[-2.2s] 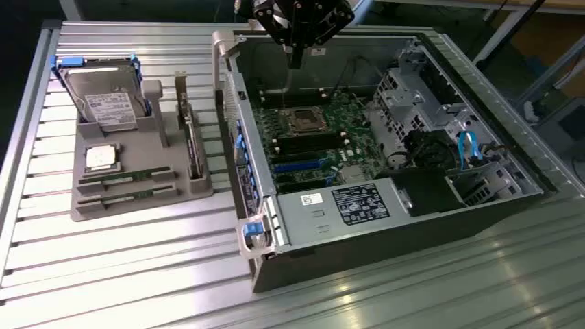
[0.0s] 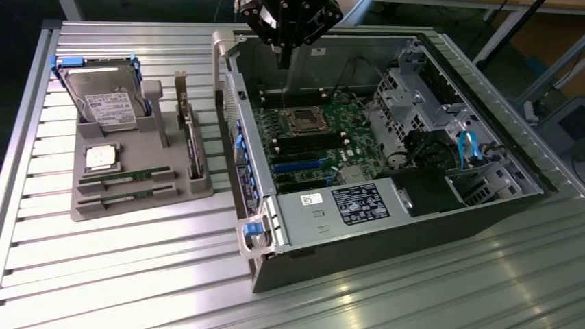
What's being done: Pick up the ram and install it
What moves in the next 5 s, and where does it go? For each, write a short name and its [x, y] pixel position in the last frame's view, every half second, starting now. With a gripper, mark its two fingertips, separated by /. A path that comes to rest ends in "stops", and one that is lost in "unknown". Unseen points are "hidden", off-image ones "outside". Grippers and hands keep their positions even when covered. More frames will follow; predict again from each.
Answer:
black robot gripper: [282, 69]/[285, 69] [275, 69]/[278, 69] [268, 69]/[271, 69] [258, 69]/[262, 69] [246, 69]/[250, 69] [231, 69]/[235, 69] [221, 70]/[225, 70] [211, 70]/[214, 70] [200, 71]/[204, 71] [190, 71]/[194, 71] [182, 72]/[185, 72]

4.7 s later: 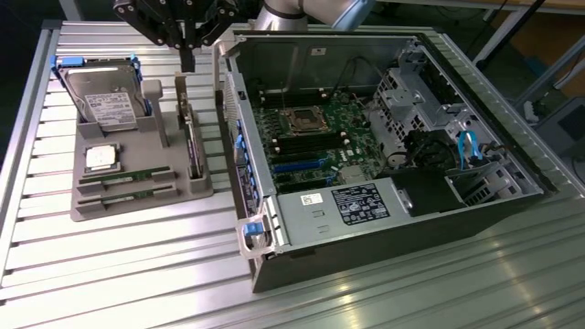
black robot gripper: [186, 71]/[190, 71] [178, 72]/[182, 72] [167, 72]/[170, 72] [155, 72]/[159, 72] [143, 73]/[146, 73] [131, 73]/[134, 73] [118, 74]/[122, 74] [106, 74]/[109, 74] [96, 75]/[100, 75] [92, 75]/[96, 75] [90, 75]/[94, 75]

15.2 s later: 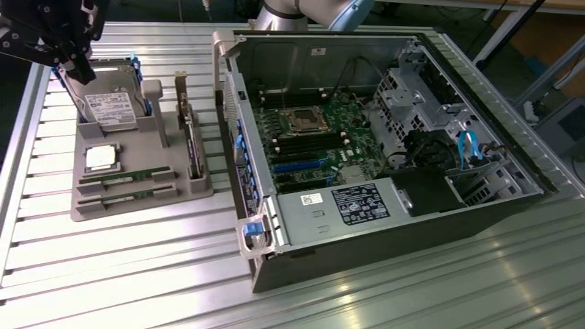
black robot gripper: [87, 83]/[90, 81] [86, 84]/[88, 82] [84, 84]/[86, 82] [81, 84]/[83, 82] [79, 84]/[81, 83] [78, 85]/[79, 83] [77, 86]/[78, 84] [77, 87]/[78, 85] [77, 87]/[78, 86] [78, 90]/[79, 88] [80, 92]/[80, 90]

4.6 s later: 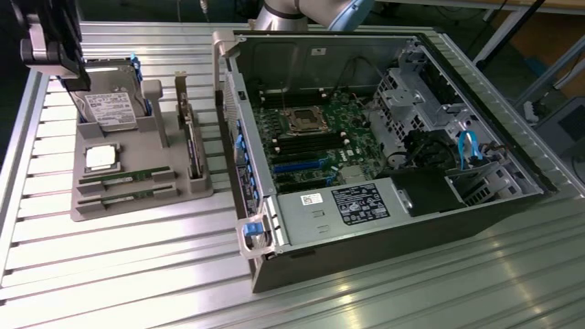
black robot gripper: [79, 90]/[80, 89] [80, 93]/[81, 91] [81, 95]/[82, 93] [83, 98]/[83, 96] [83, 101]/[84, 99] [84, 101]/[85, 99] [84, 101]/[85, 100] [84, 101]/[85, 100] [84, 101]/[85, 100] [84, 107]/[86, 93] [84, 108]/[86, 95]

